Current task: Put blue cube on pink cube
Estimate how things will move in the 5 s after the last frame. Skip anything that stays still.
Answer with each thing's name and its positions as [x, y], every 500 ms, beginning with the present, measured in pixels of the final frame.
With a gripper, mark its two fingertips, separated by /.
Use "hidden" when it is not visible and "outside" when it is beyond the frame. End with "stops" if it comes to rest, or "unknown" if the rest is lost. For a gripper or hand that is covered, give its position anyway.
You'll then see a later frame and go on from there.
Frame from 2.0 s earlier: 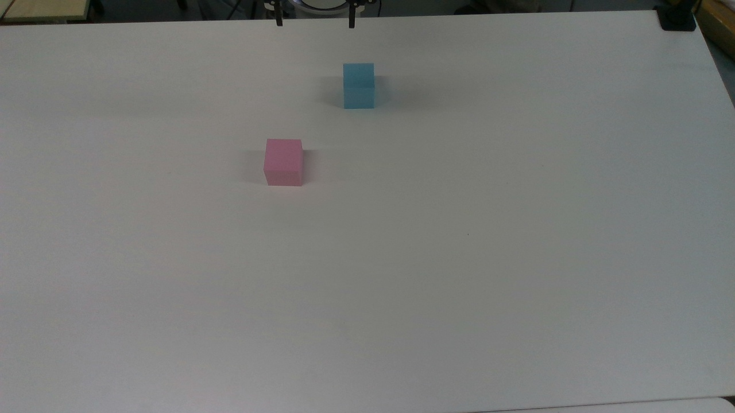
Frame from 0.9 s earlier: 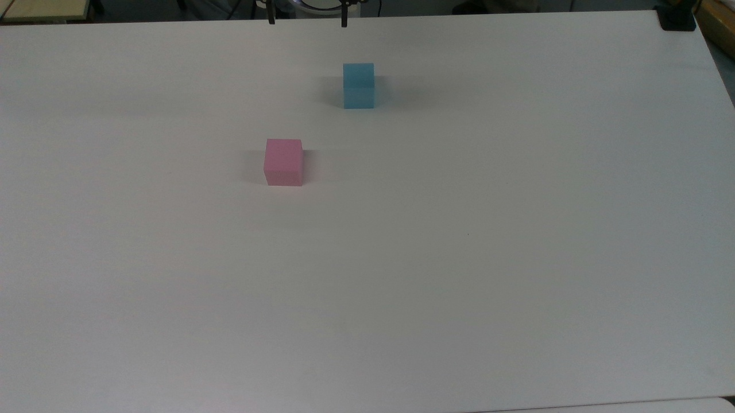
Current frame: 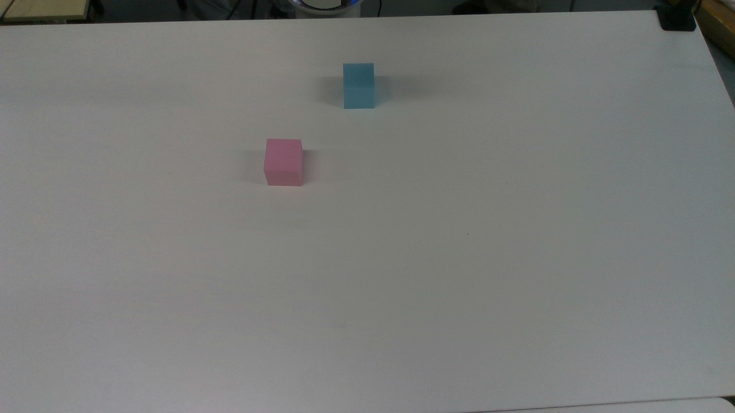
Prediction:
blue cube: [358, 86] [358, 86] [358, 86] [358, 86] [358, 86] [358, 86] [359, 86] [364, 86] [362, 86] [364, 68] [369, 18]
black robot gripper: outside outside outside outside [336, 41]/[390, 39] [338, 66]/[389, 66] [338, 77]/[388, 78] [346, 91]/[381, 91] [345, 89]/[379, 89] [346, 69]/[382, 70] [348, 22]/[389, 22]

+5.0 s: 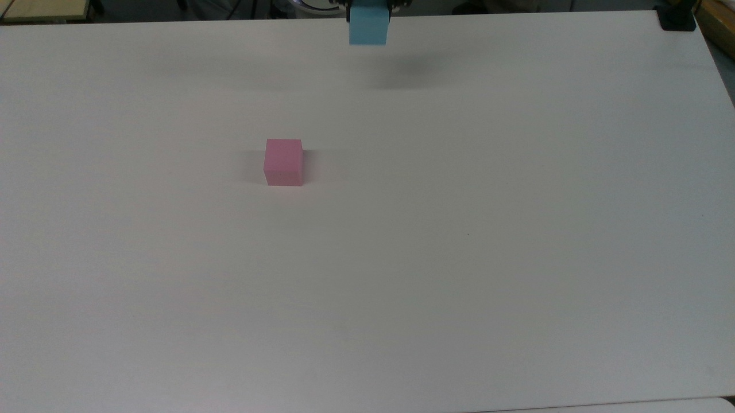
blue cube: [369, 18] [366, 14] [347, 56] [323, 78] [277, 87] [274, 123] [273, 135] [272, 140] stops
black robot gripper: [348, 22]/[389, 22] [344, 16]/[388, 17] [324, 59]/[371, 62] [300, 80]/[347, 84] [254, 88]/[299, 94] [254, 124]/[295, 129] [253, 137]/[292, 141] [253, 142]/[292, 147] [254, 145]/[293, 151] [249, 144]/[302, 152] [244, 126]/[302, 135]

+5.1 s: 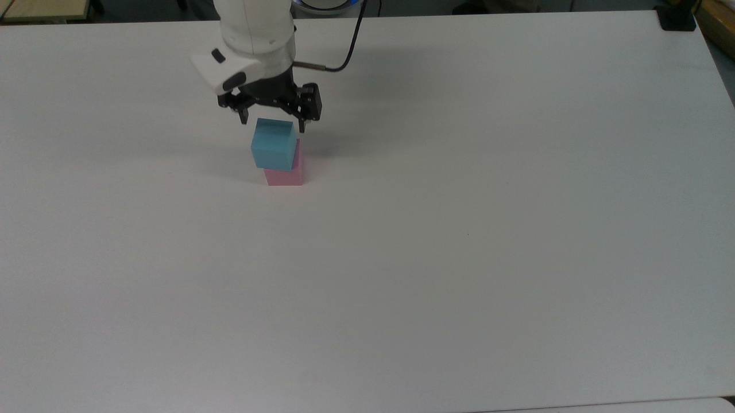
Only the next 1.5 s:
black robot gripper: [243, 123]/[302, 132] [249, 83]/[314, 91] [261, 51]/[331, 59] [270, 40]/[341, 47]

